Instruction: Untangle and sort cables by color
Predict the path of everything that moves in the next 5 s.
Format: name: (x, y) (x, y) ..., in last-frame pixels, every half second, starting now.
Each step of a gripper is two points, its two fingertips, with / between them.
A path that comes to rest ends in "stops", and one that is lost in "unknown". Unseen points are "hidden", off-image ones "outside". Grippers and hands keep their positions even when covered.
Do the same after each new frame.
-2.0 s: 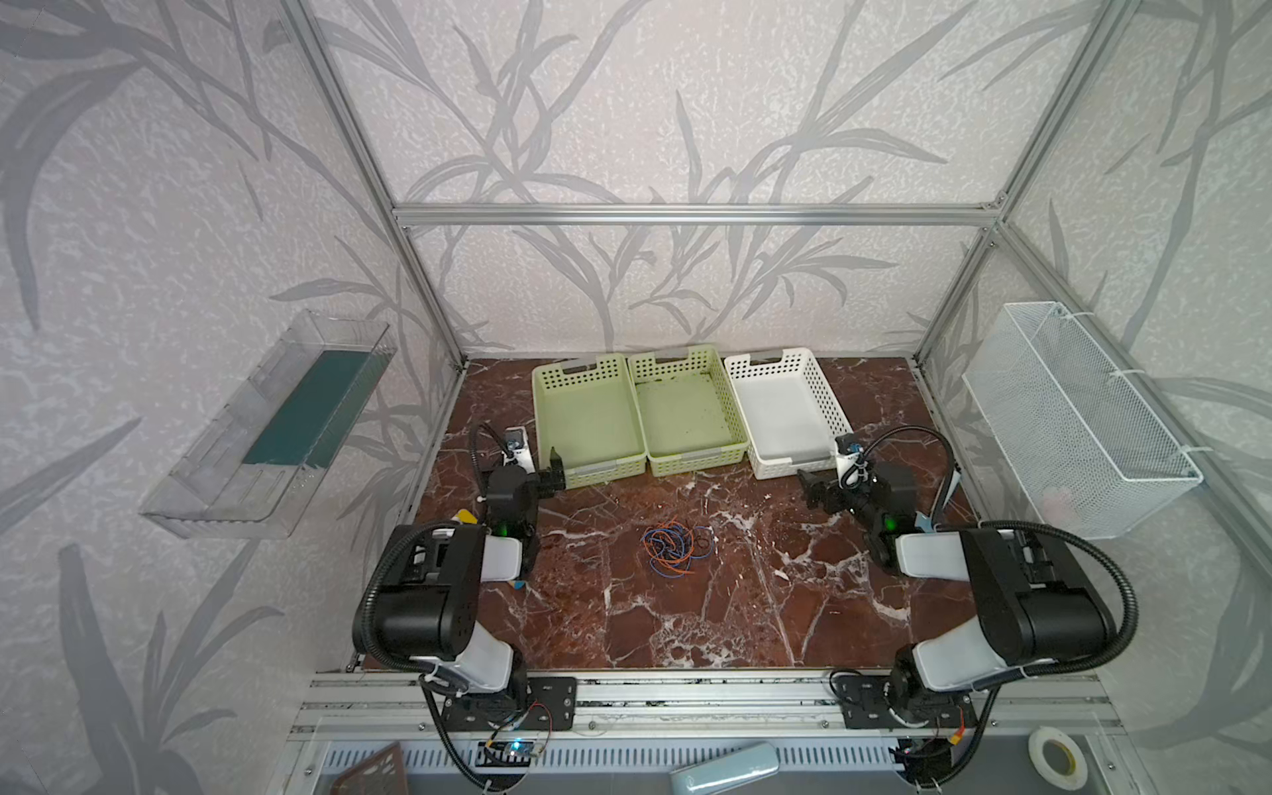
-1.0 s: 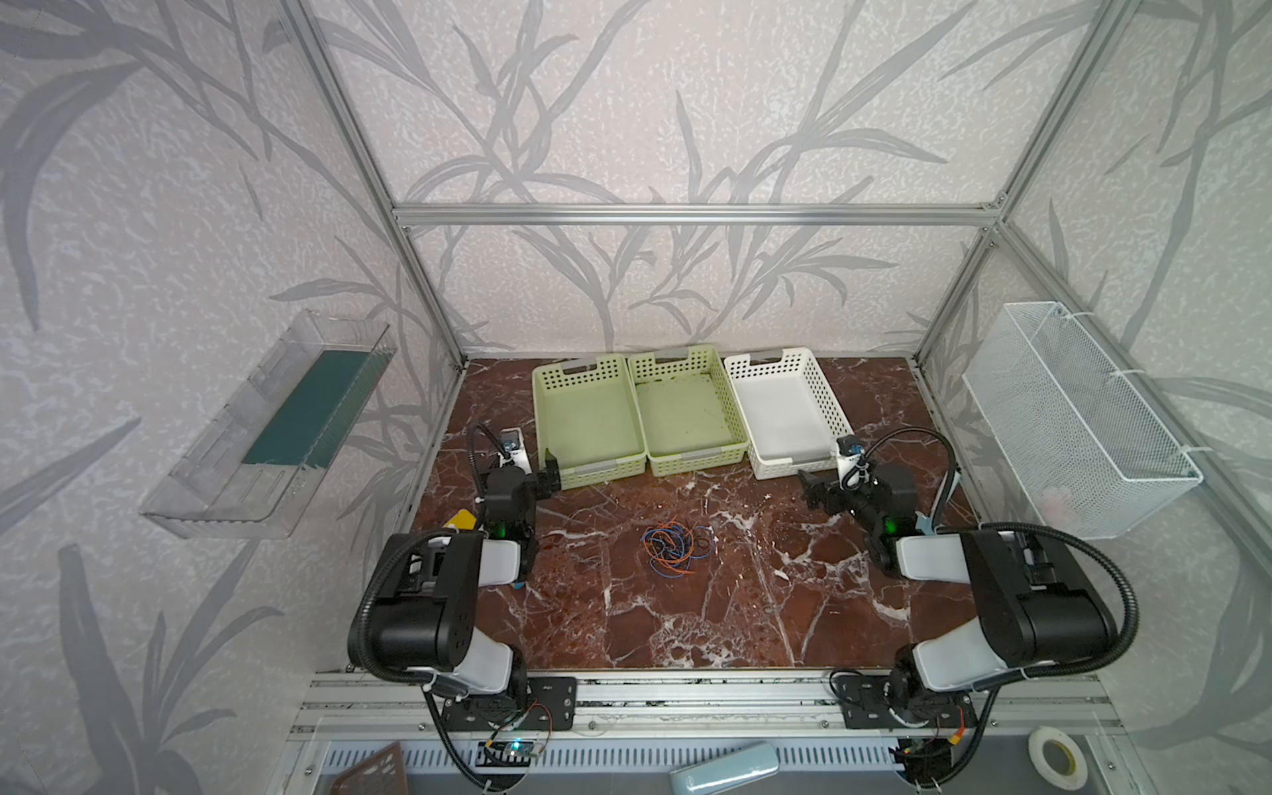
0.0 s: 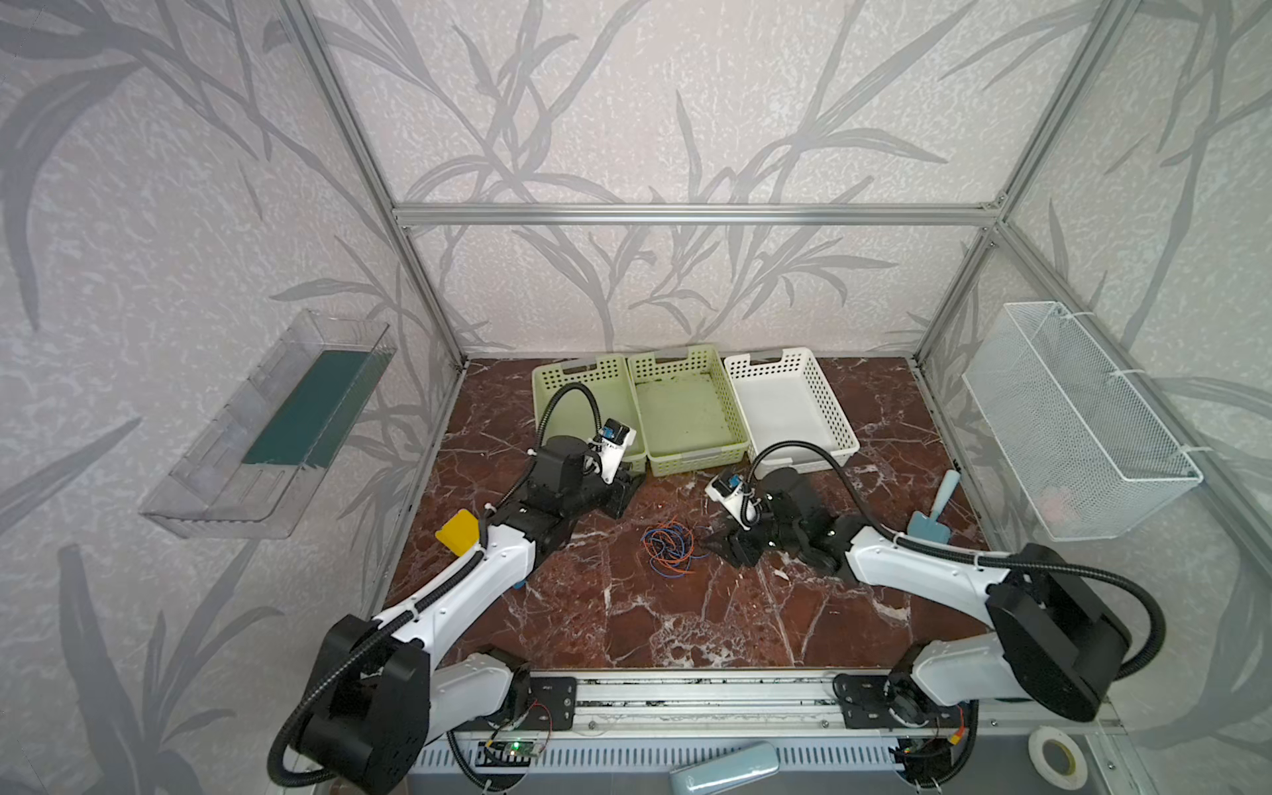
orange cable: (670, 549) (670, 549) (675, 550) (688, 547) (689, 547) (690, 547) (688, 547) (693, 542) (695, 537) (706, 531) (711, 519)
blue cable: (672, 547) (672, 547) (675, 547) (686, 543) (687, 543) (688, 543) (686, 543) (691, 543) (695, 541) (706, 542) (709, 533)
robot's left gripper: (629, 466)/(643, 475) (643, 506)/(649, 511) (653, 501)/(662, 510) (674, 495)/(687, 507) (687, 489)/(702, 503) (698, 499)/(707, 507) (706, 498)/(707, 499) (717, 466)/(717, 467) (722, 465)/(722, 466) (683, 426)/(717, 453) (665, 467)/(692, 485)
robot's right gripper: (703, 541)/(719, 519) (679, 537)/(688, 525) (697, 522)/(698, 521) (716, 507)/(717, 507) (715, 508)/(716, 508) (714, 505)/(715, 504) (711, 513)/(721, 503) (708, 530)/(721, 514) (693, 508)/(701, 495) (705, 486)/(706, 486) (720, 458)/(720, 458)

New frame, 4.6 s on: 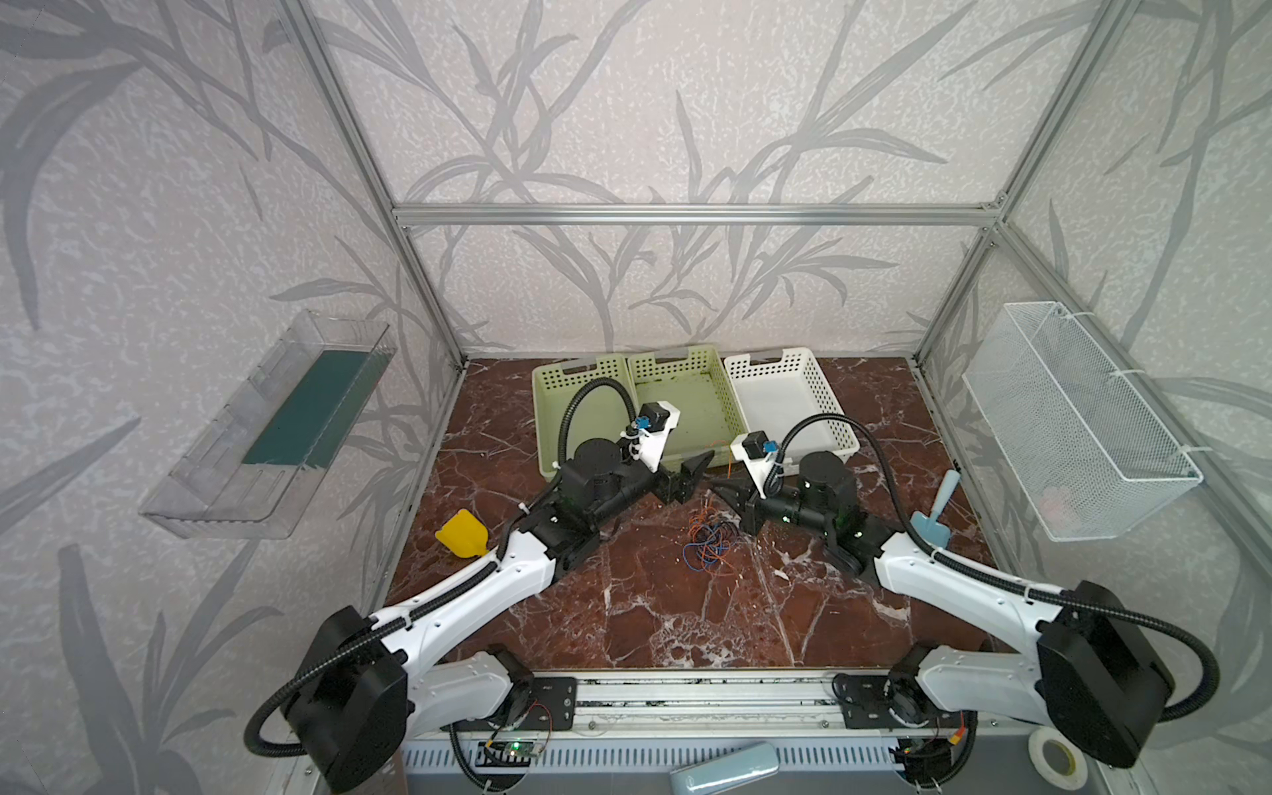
orange cable: (708, 531) (712, 517) (716, 504) (722, 493) (729, 485) (741, 469) (762, 450) (778, 429) (794, 396) (805, 361) (810, 338)
blue cable: (708, 543) (709, 532) (711, 521) (713, 515) (716, 512) (719, 511) (719, 510) (719, 509) (714, 508) stops
robot's left gripper: (674, 424)/(710, 451) (670, 471)/(695, 489) (702, 502)/(718, 516) (711, 508)/(715, 511) (713, 504)/(713, 504) (700, 514)/(701, 514) (693, 513)/(694, 514) (691, 508)/(691, 508) (685, 509)/(686, 509) stops
robot's right gripper: (710, 482)/(710, 482) (720, 456)/(720, 455) (720, 454)/(720, 453) (719, 455)/(719, 455) (745, 423)/(746, 422) (788, 389)/(789, 389) (842, 374)/(842, 374) (870, 331)/(871, 331) (885, 285)/(886, 285) (889, 241)/(890, 241) (893, 196)/(893, 195)

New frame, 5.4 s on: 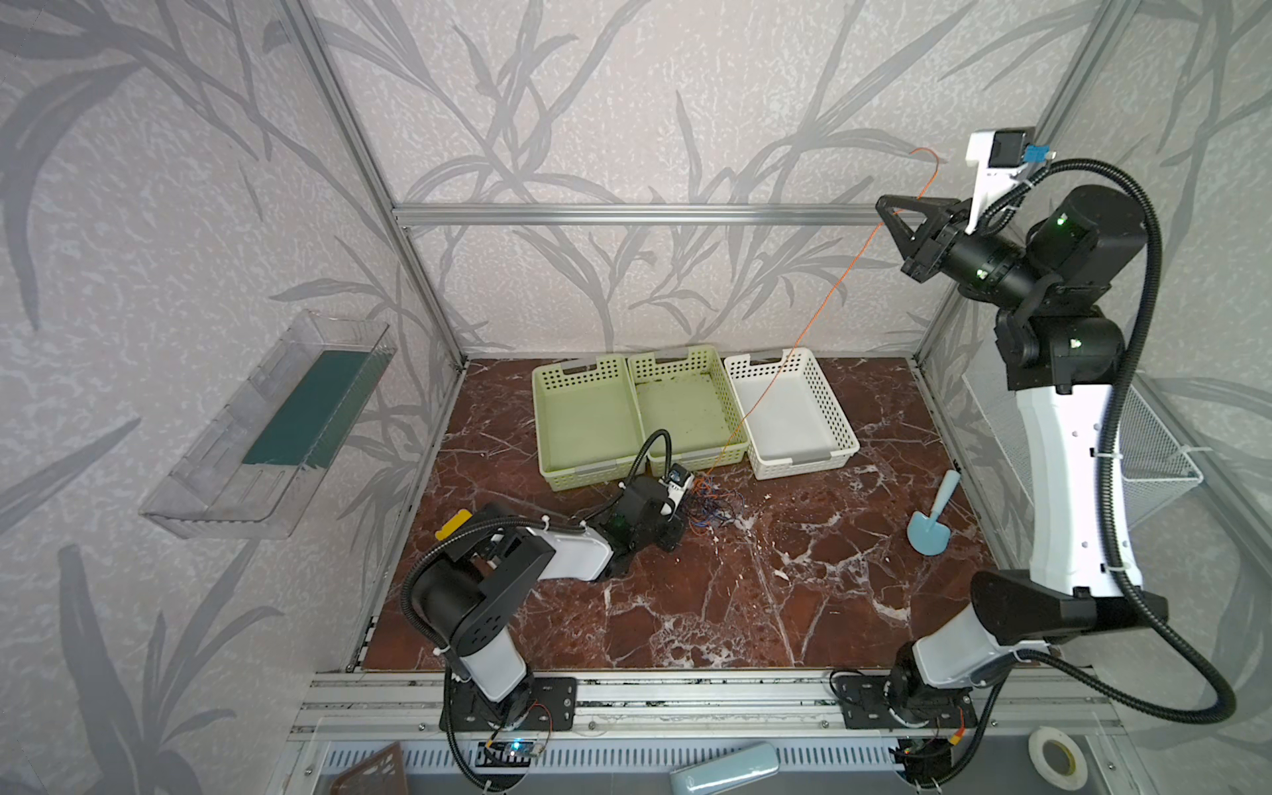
orange cable: (807, 330) (787, 445) (767, 477) (757, 487) (751, 489) (718, 491) (704, 491) (698, 486) stops
blue cable: (704, 509) (680, 507) (680, 507) (680, 507) (684, 509) (685, 509) (689, 509) (694, 509) (697, 509) (692, 497) (680, 491)
robot's left gripper: (677, 508)/(678, 509) (653, 483)/(654, 483) (649, 484)/(660, 492) (646, 474)/(670, 490) (650, 470)/(676, 485) (653, 481)/(675, 491) (670, 493)/(670, 494) (685, 493)/(686, 493) (690, 494)/(691, 495) (679, 478)/(679, 478) (672, 470)/(673, 470)
robot's right gripper: (882, 199)/(883, 198) (855, 363)/(856, 363) (858, 443)/(858, 443) (849, 490)/(867, 498) (855, 477)/(891, 490) (749, 498)/(773, 487) (709, 504)/(727, 487) (708, 515)/(721, 494) (718, 508)/(730, 490) (716, 503)/(728, 482) (712, 483)/(725, 461)

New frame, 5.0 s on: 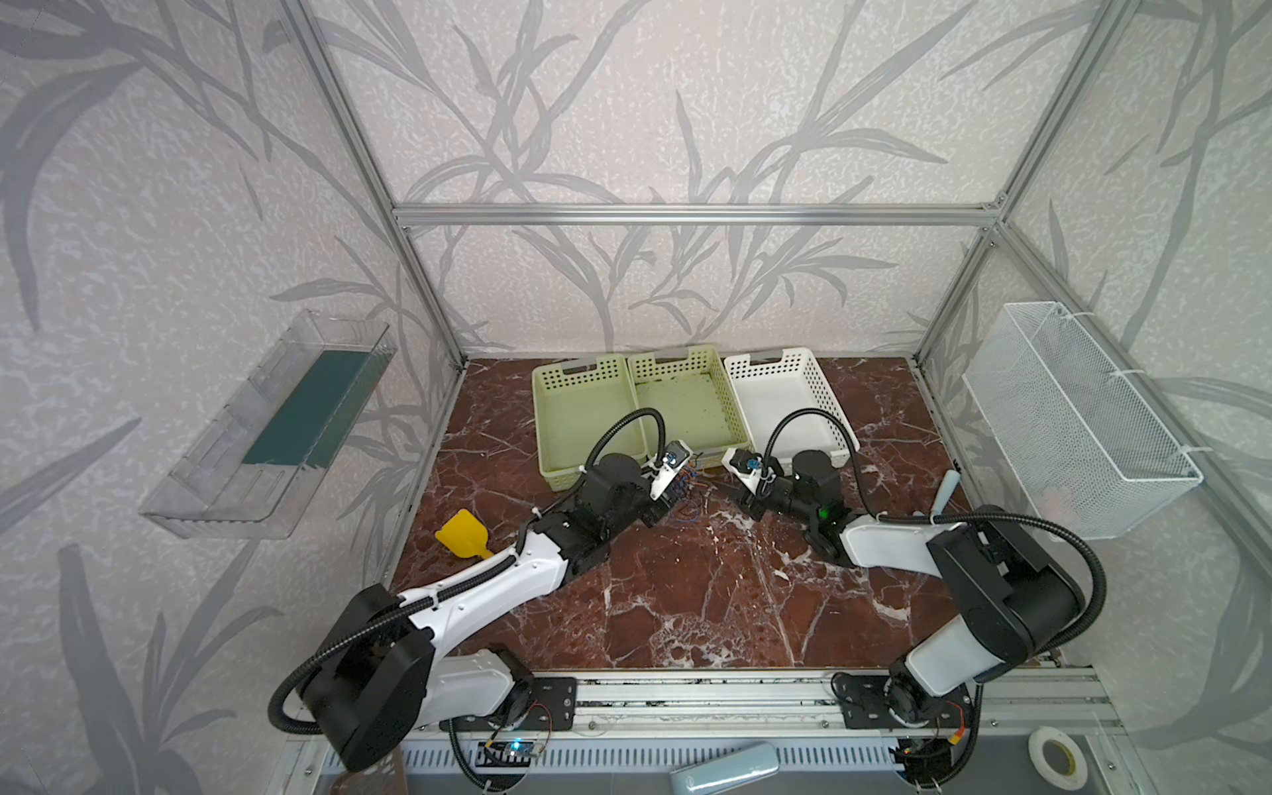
orange cable: (700, 481) (698, 479) (698, 481) (696, 484) (697, 489) (702, 491) (705, 492) (710, 490) (716, 488) stops
robot's left gripper: (672, 470)/(673, 470) (673, 467)/(674, 468) (674, 463)/(674, 464) (668, 481)/(669, 481) (659, 480)/(682, 495) (674, 457)/(704, 476) (680, 485)/(691, 490) (647, 474)/(648, 474) (611, 474)/(611, 474) (641, 492)/(647, 495) (676, 480)/(694, 496)
robot's right gripper: (712, 483)/(725, 461) (704, 467)/(716, 445) (700, 475)/(709, 456) (723, 448)/(723, 447) (732, 473)/(733, 472) (726, 485)/(726, 484) (724, 485)/(724, 484) (760, 464)/(761, 463) (823, 454)/(824, 454) (797, 476)/(798, 476) (797, 478)/(798, 477)

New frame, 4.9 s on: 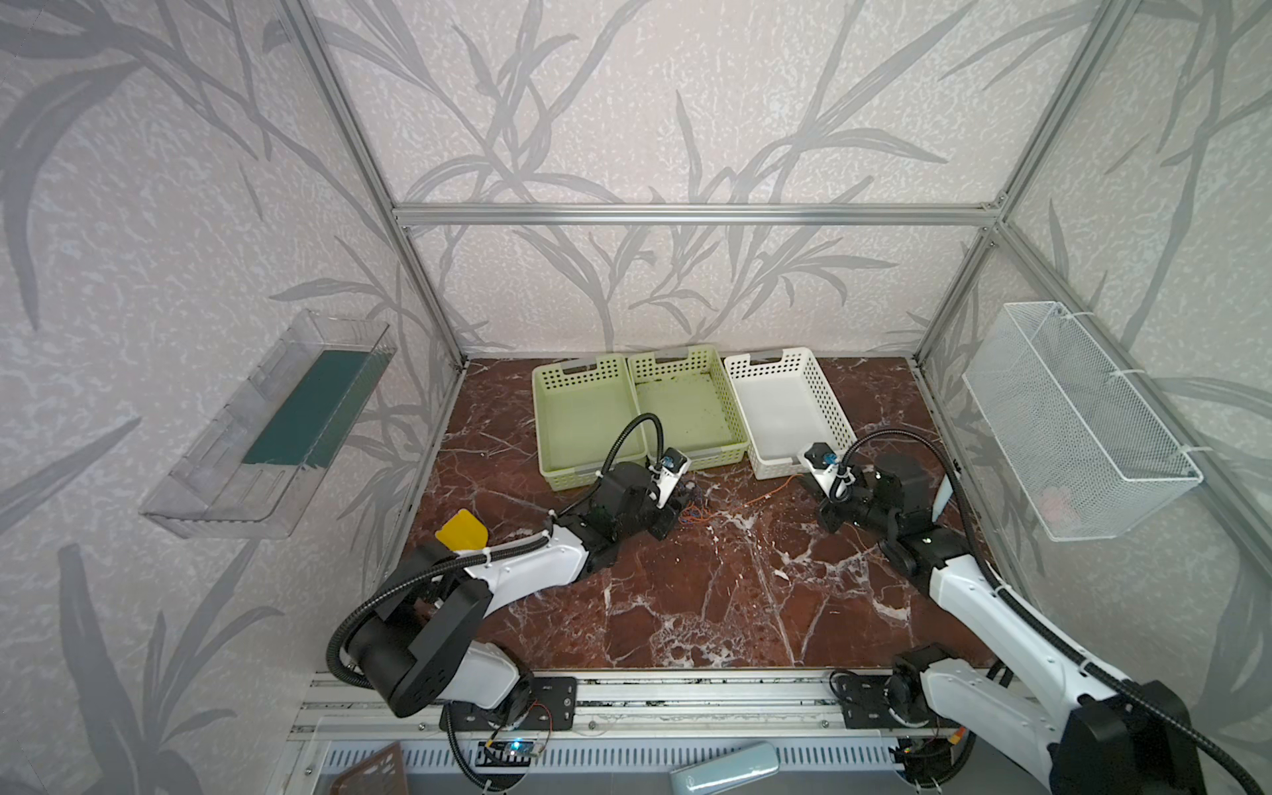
orange cable: (723, 493) (732, 494) (741, 495) (772, 500) (805, 507) (818, 511) (826, 515) (816, 494) (781, 437) (763, 378) (758, 349)
blue cable: (680, 499) (681, 502) (676, 506) (656, 510) (645, 512) stops
robot's left gripper: (669, 484)/(686, 499) (687, 491)/(700, 508) (682, 494)/(683, 494) (646, 486)/(646, 486) (632, 491)/(633, 491) (624, 496)/(625, 496) (627, 496)/(627, 497) (643, 483)/(664, 495) (648, 471)/(673, 486) (630, 475)/(656, 488) (622, 477)/(647, 489)
robot's right gripper: (797, 478)/(798, 477) (798, 478)/(798, 478) (816, 467)/(817, 467) (876, 462)/(877, 461) (911, 473)/(912, 473) (937, 483)/(938, 483) (913, 475)/(914, 475) (837, 459)/(838, 458) (791, 394)/(791, 394) (778, 304)/(779, 304) (791, 230)/(791, 230)

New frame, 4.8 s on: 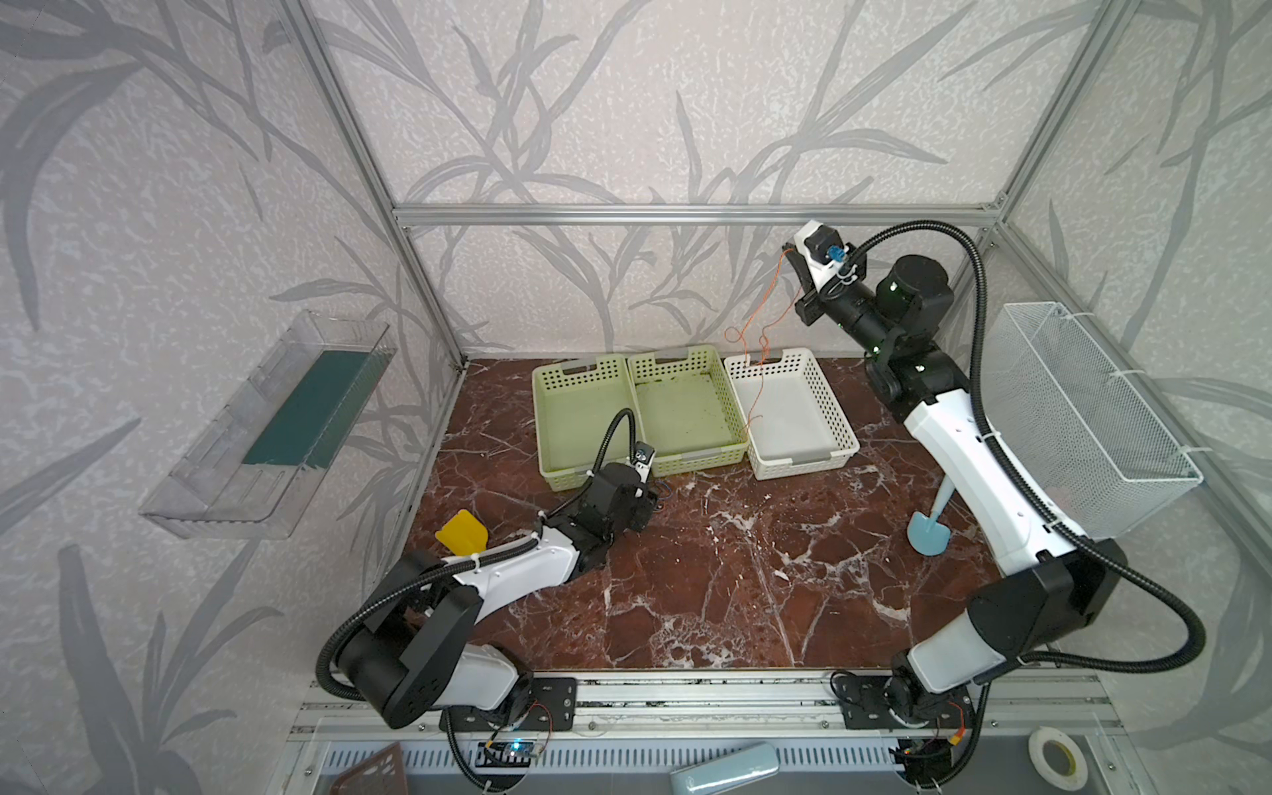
orange cable: (757, 342) (759, 360) (761, 379) (765, 399) (771, 415) (773, 422) stops
blue cable: (642, 513) (642, 513) (642, 513) (642, 513) (642, 513) (642, 513) (644, 514) (664, 519) (684, 525) stops
robot's left gripper: (625, 477)/(651, 490) (621, 476)/(646, 488) (622, 476)/(647, 488) (624, 478)/(649, 490) (622, 478)/(649, 490) (615, 479)/(644, 490) (617, 488)/(644, 498) (658, 502)/(659, 503) (694, 509)/(694, 510) stops
robot's right gripper: (787, 246)/(787, 246) (760, 246)/(761, 245) (769, 266)/(770, 265) (795, 300)/(796, 299) (783, 369)/(809, 353) (781, 385)/(825, 363) (772, 423)/(813, 398) (738, 480)/(754, 458) (721, 534)/(727, 513) (702, 525)/(706, 512) (714, 506)/(715, 505)

